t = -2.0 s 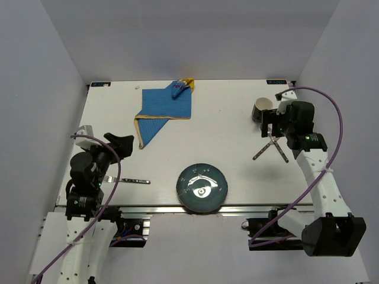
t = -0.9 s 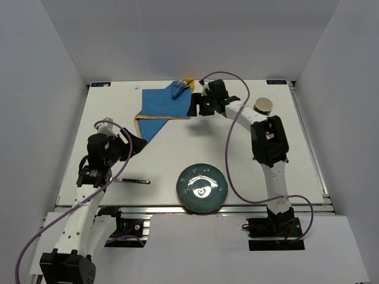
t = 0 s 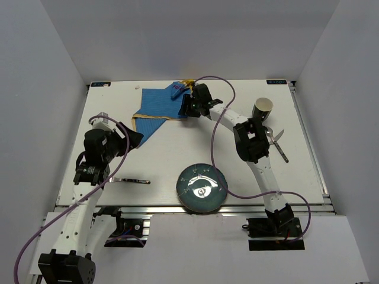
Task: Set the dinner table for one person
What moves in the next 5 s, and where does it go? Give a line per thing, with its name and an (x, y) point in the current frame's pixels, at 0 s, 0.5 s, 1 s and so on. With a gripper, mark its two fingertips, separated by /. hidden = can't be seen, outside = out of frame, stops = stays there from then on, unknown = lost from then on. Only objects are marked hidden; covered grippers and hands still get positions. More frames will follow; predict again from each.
blue Pikachu placemat: (162, 109) (162, 109) (166, 112) (186, 121) (186, 122) (186, 122) (186, 122) (187, 125) (187, 126) stops
robot's left gripper: (130, 141)/(142, 135) (129, 141)/(141, 134) (129, 140)/(141, 134) (133, 137)/(146, 132) (135, 130)/(148, 126) (135, 130)/(148, 126) (135, 131)/(148, 127) (140, 120)/(152, 116) (168, 114)/(179, 111) (171, 117)/(181, 116) (177, 119)/(182, 119)
robot's right gripper: (179, 114)/(187, 115) (184, 115)/(184, 115) (191, 115)/(191, 115) (215, 128)/(216, 128) (209, 130)/(218, 126) (206, 142)/(210, 132) (208, 137)/(210, 133) (209, 137)/(209, 137) (208, 138)/(208, 138) (209, 144)/(209, 144) (209, 144)/(209, 144)

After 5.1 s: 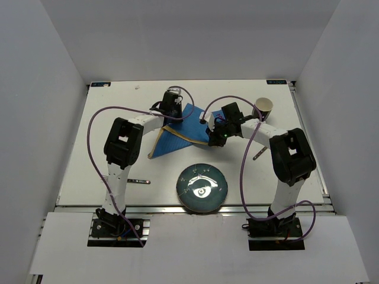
blue Pikachu placemat: (188, 129) (184, 129) (174, 129) (179, 127) (186, 126) (191, 127) stops
robot's left gripper: (179, 119)/(182, 119) (175, 119)/(175, 119) (144, 116)/(144, 116) (138, 117)/(138, 117) (140, 112)/(140, 112) (152, 112)/(152, 112) (151, 112)/(151, 112) (142, 102)/(152, 98) (120, 105)/(125, 102) (118, 140)/(132, 130) (118, 140)/(132, 130)
robot's right gripper: (209, 144)/(209, 144) (211, 143)/(211, 143) (224, 131)/(224, 131) (233, 138)/(233, 138) (237, 142)/(237, 142) (238, 148)/(238, 148) (239, 149)/(239, 149) (236, 151)/(242, 145) (255, 119)/(255, 119) (256, 123)/(270, 125) (254, 114)/(266, 117)

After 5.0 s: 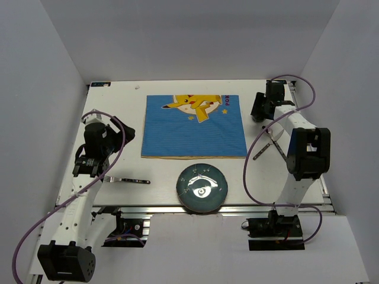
dark mug with cream interior: (262, 110) (262, 108) (254, 101) (242, 98) (230, 100) stops
robot's left gripper: (118, 140)/(133, 130) (118, 142)/(132, 131) (117, 141)/(132, 130) (118, 143)/(133, 132) (118, 143)/(133, 132) (118, 143)/(133, 132) (119, 150)/(130, 138) (125, 175)/(134, 163) (130, 172)/(140, 159) (134, 166)/(144, 154) (135, 163)/(145, 151)
robot's right gripper: (254, 113)/(266, 116) (261, 114)/(264, 115) (257, 111)/(260, 111) (236, 105)/(239, 104) (233, 107)/(235, 106) (230, 104)/(239, 101) (238, 110)/(248, 104) (231, 154)/(236, 145) (221, 179)/(224, 173) (218, 177)/(220, 174) (217, 176)/(217, 176)

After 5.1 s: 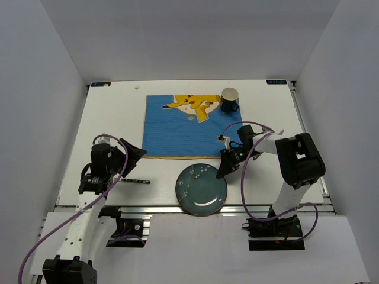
dark teal plate: (201, 189) (198, 173) (194, 144) (196, 128) (197, 128) (196, 129) stops
robot's left gripper: (136, 163)/(146, 151) (136, 161)/(146, 150) (137, 160)/(146, 148) (138, 158)/(147, 146) (138, 158)/(147, 146) (138, 158)/(147, 146) (138, 158)/(147, 146) (137, 158)/(146, 147) (134, 160)/(140, 153) (133, 166)/(139, 157) (130, 165)/(137, 156)
robot's right gripper: (217, 176)/(217, 176) (215, 159)/(215, 159) (212, 135)/(212, 135) (216, 123)/(216, 123) (215, 124)/(215, 124) (213, 126)/(213, 126) (211, 126)/(213, 127) (215, 129)/(220, 130) (240, 131)/(246, 125) (255, 149)/(270, 150) (257, 146)/(272, 150)

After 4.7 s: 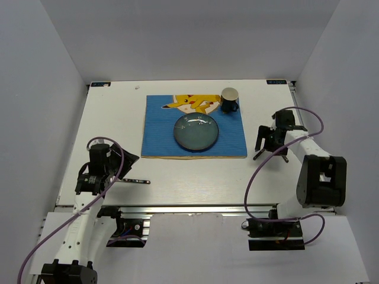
table knife: (268, 144) (268, 144) (266, 143) (265, 145) (258, 144) (253, 144) (240, 144) (233, 138) (232, 133) (230, 136) (230, 136)
metal spoon: (276, 144) (276, 144) (275, 143) (274, 143) (269, 140) (265, 138) stops
robot's right gripper: (257, 150)/(274, 154) (258, 146)/(269, 150) (261, 148)/(266, 150) (264, 151)/(265, 151) (255, 150)/(256, 151) (252, 152)/(254, 153) (241, 154)/(243, 155) (233, 143)/(234, 143) (233, 140)/(235, 140) (234, 140)/(243, 137) (260, 147)/(270, 139)

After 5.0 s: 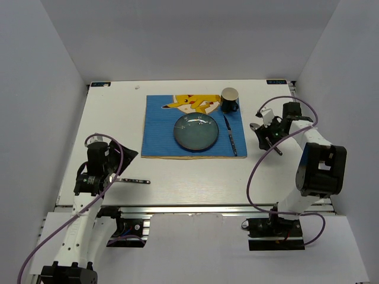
metal spoon: (265, 138) (265, 138) (265, 138) (264, 143) (246, 140) (231, 137) (227, 137) stops
robot's left gripper: (129, 161)/(136, 152) (129, 161)/(137, 152) (130, 161)/(137, 153) (130, 161)/(137, 152) (130, 160)/(137, 151) (130, 161)/(137, 152) (129, 165)/(136, 155) (129, 165)/(136, 156) (129, 165)/(136, 156) (131, 176)/(133, 173) (124, 189)/(133, 177)
robot's right gripper: (260, 147)/(270, 139) (263, 145)/(272, 138) (266, 144)/(271, 140) (269, 146)/(269, 146) (250, 144)/(251, 143) (233, 143)/(234, 143) (227, 140)/(228, 140) (228, 137)/(230, 138) (227, 136)/(230, 137) (235, 143)/(239, 139) (234, 149)/(241, 141)

